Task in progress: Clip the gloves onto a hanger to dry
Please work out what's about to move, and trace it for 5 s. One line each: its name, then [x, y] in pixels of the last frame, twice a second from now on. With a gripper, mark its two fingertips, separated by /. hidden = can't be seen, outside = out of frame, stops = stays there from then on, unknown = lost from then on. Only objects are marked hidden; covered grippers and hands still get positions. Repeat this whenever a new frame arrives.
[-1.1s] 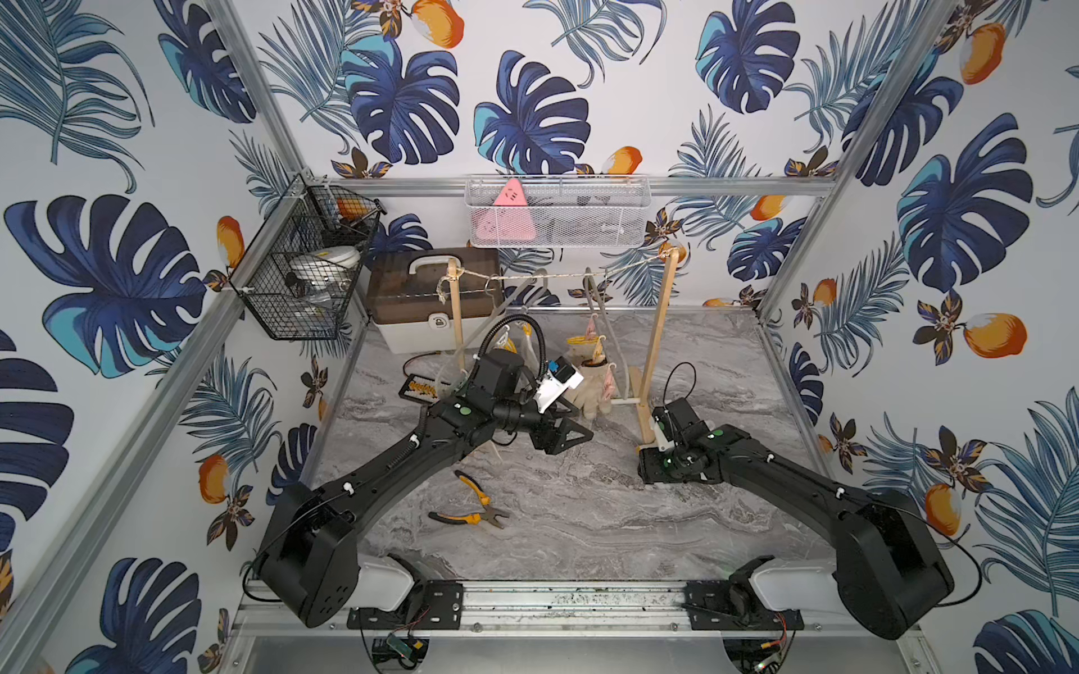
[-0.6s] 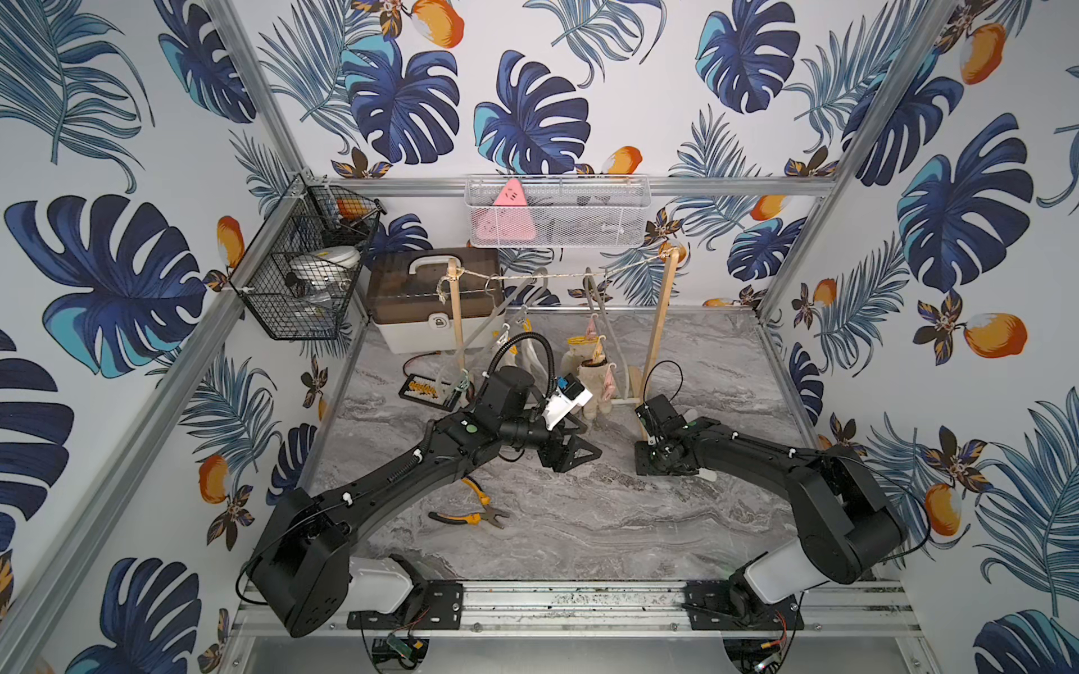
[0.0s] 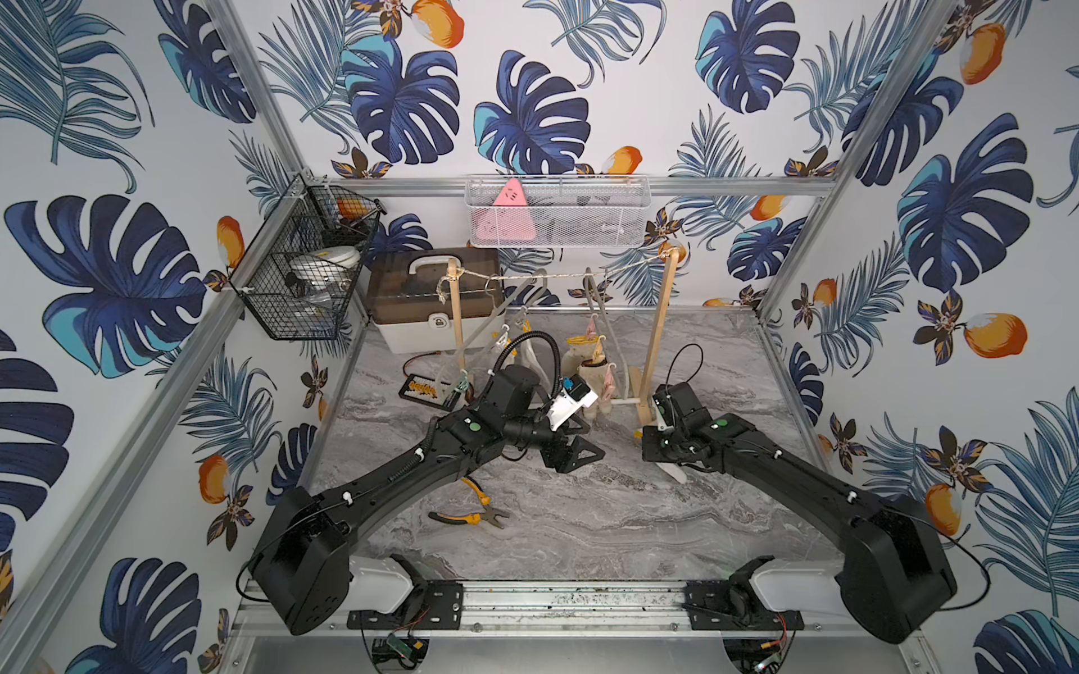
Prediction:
white glove with yellow cuff: [663, 457] [620, 455] [615, 465] [611, 468] [598, 463] [596, 461] [599, 455] [599, 447] stops
robot's left gripper: [590, 431]/[604, 456] [601, 429]/[610, 463] [600, 431]/[606, 455] [588, 419]/[596, 454] [603, 435]/[605, 442] [598, 441]/[598, 443] [598, 442]/[599, 444] [581, 403]/[591, 428] [585, 380]/[594, 406] [597, 375]/[603, 397] [602, 380]/[604, 386]
robot's right gripper: [648, 447]/[649, 447] [621, 446]/[622, 446] [613, 451]/[613, 451] [611, 456]/[612, 455] [609, 454]/[610, 453] [616, 459]/[625, 447] [612, 438]/[613, 437] [613, 435]/[613, 434] [612, 422]/[613, 421] stops

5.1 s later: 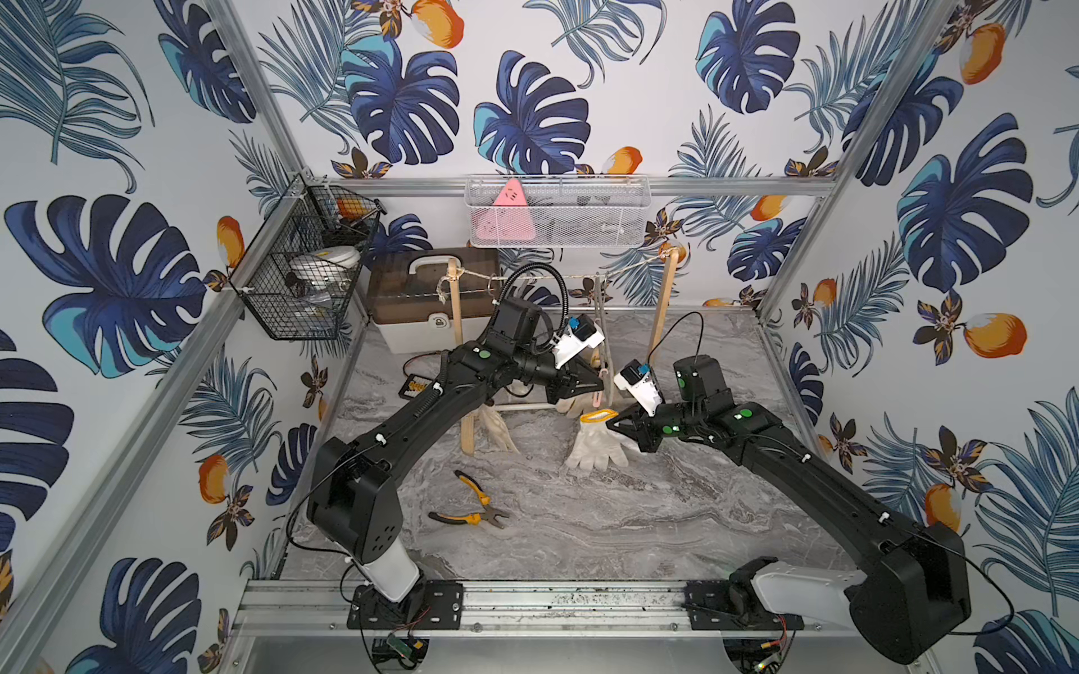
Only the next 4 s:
white glove with yellow cuff: [597, 441] [593, 435] [594, 431] [596, 428] [593, 415] stops
robot's left gripper: [602, 380]/[604, 386] [602, 381]/[604, 386] [603, 381]/[605, 387] [598, 376]/[605, 395] [581, 379]/[591, 405] [515, 355]/[542, 384] [406, 332]/[450, 338] [358, 373]/[396, 362] [390, 410]/[428, 400]
robot's right gripper: [608, 424]/[608, 423] [605, 415]/[606, 414] [606, 411]/[607, 410] [607, 409]/[608, 408] [606, 414]/[618, 401] [650, 398]/[683, 388] [677, 372]/[720, 374] [710, 384]/[756, 395] [700, 403]/[742, 413]

